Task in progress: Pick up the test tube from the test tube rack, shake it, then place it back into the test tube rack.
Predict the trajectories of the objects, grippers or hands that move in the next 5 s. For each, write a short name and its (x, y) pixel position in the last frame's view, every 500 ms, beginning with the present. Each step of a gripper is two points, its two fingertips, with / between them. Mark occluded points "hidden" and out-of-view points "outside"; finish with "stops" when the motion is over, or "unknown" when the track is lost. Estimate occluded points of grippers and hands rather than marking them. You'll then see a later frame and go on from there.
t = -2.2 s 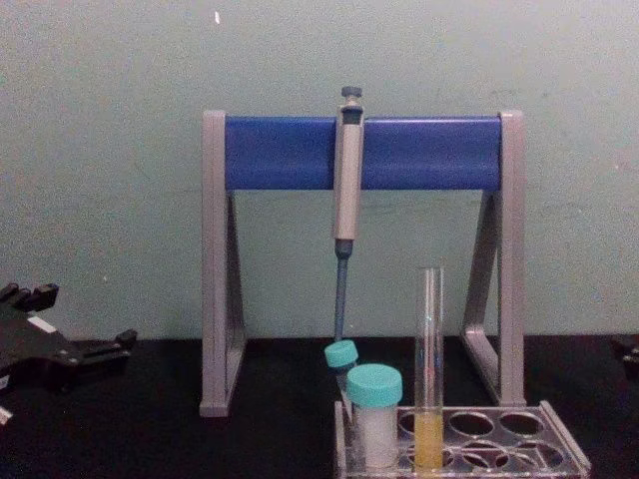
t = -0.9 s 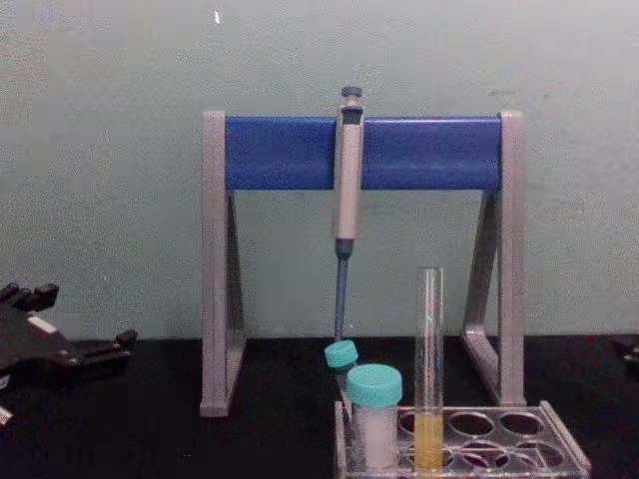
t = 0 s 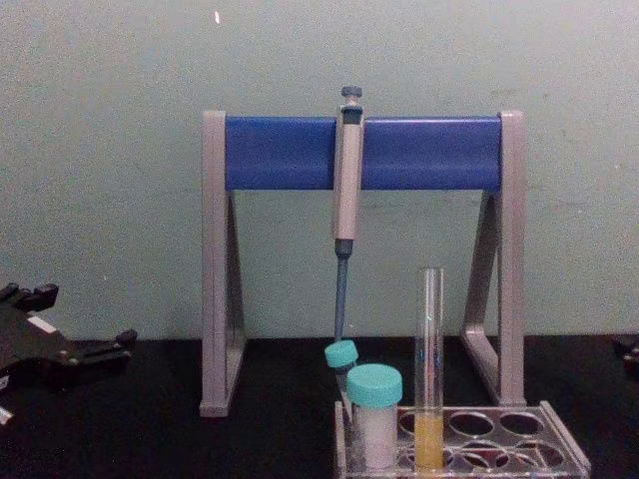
robot's right gripper: (621, 343)/outside (622, 345)/outside (614, 361)/outside (573, 374)/outside (509, 391)/(588, 355) (447, 385)/(521, 349) (413, 359)/(485, 334) (389, 352)/(459, 329) (383, 351)/(453, 328) (391, 347)/(445, 329) (411, 342)/(431, 335)

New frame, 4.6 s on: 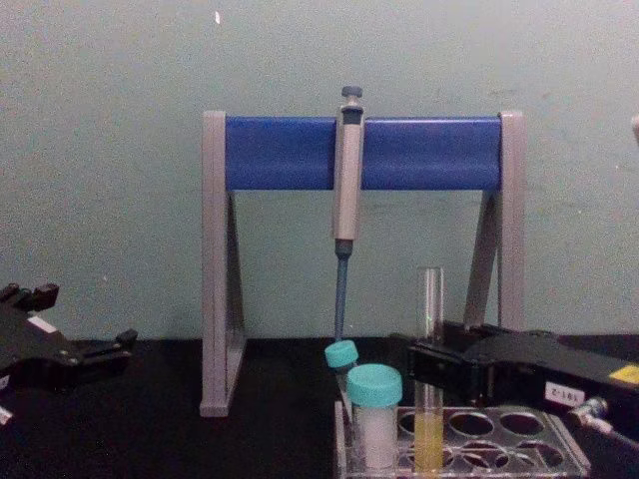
glass test tube with yellow liquid: (429, 390) (435, 389) (437, 390) (438, 391) (439, 391) (450, 339) (461, 286) (467, 259) (470, 251) (468, 247) (465, 249)
robot's right gripper: (394, 346)/(442, 330) (413, 341)/(430, 335) (413, 341)/(430, 335) (408, 342)/(425, 335) (417, 343)/(434, 336) (418, 294)/(436, 287) (436, 229)/(454, 222) (452, 212)/(469, 206) (449, 199)/(466, 194) (441, 197)/(458, 191) (486, 212)/(503, 206)

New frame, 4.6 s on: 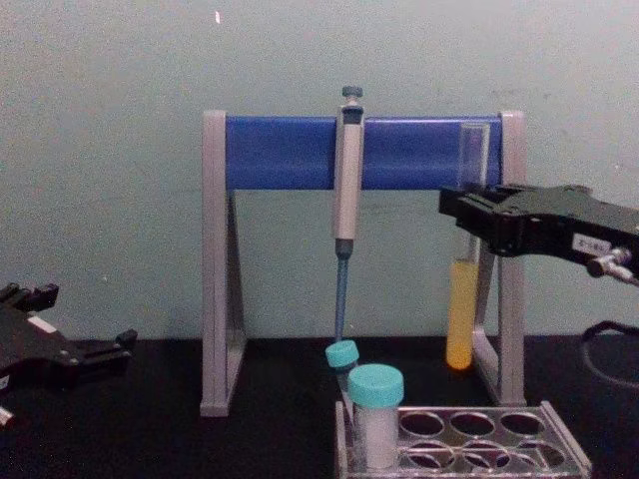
glass test tube with yellow liquid: (467, 246) (464, 250) (461, 253) (457, 256) (470, 274) (484, 291) (449, 273) (454, 246) (480, 248) (513, 262) (498, 285)
robot's right gripper: (450, 197)/(468, 191) (484, 220)/(502, 214) (429, 223)/(447, 217) (442, 205)/(459, 200) (467, 208)/(484, 203) (480, 236)/(498, 229) (423, 219)/(441, 213) (440, 192)/(458, 187) (458, 193)/(476, 188) (502, 206)/(520, 200) (468, 234)/(487, 227)

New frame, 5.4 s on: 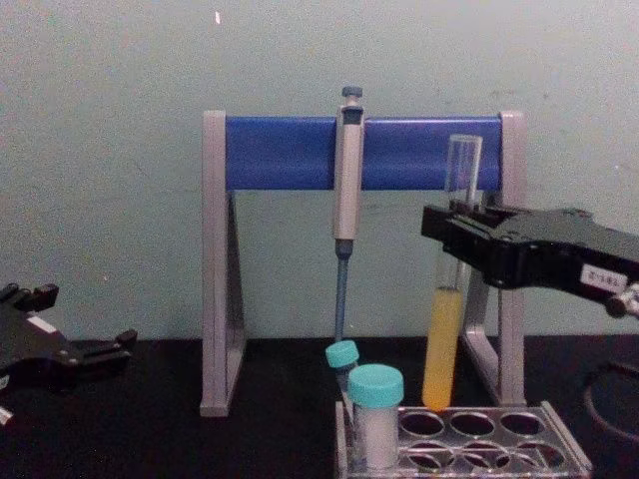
glass test tube with yellow liquid: (450, 272) (475, 250) (484, 245) (481, 249) (469, 268) (454, 292) (442, 316) (438, 337) (434, 358) (432, 381) (431, 391)
robot's right gripper: (430, 215)/(448, 210) (456, 195)/(474, 190) (467, 192)/(485, 187) (466, 195)/(484, 190) (448, 209)/(464, 202) (433, 236)/(447, 228) (419, 256)/(433, 248) (414, 278)/(428, 270) (411, 310)/(425, 301) (408, 335)/(422, 326) (407, 350)/(422, 341)

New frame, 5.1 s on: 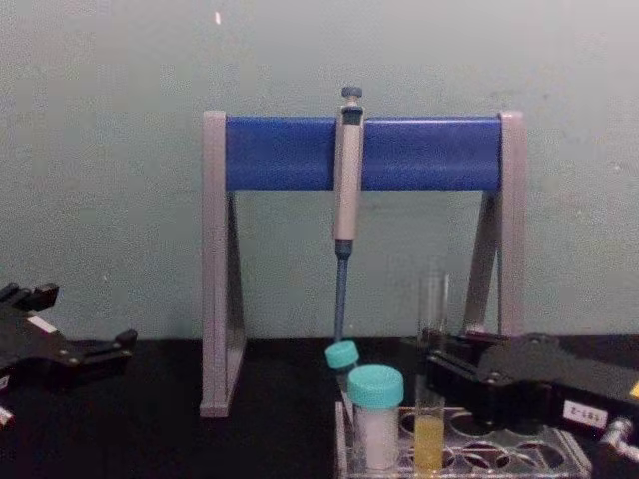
robot's right gripper: (407, 351)/(422, 342) (407, 353)/(423, 343) (388, 361)/(434, 333) (382, 366)/(443, 329) (402, 307)/(466, 274) (564, 212)/outside (618, 353)/outside (612, 431)/outside (606, 439)/outside stops

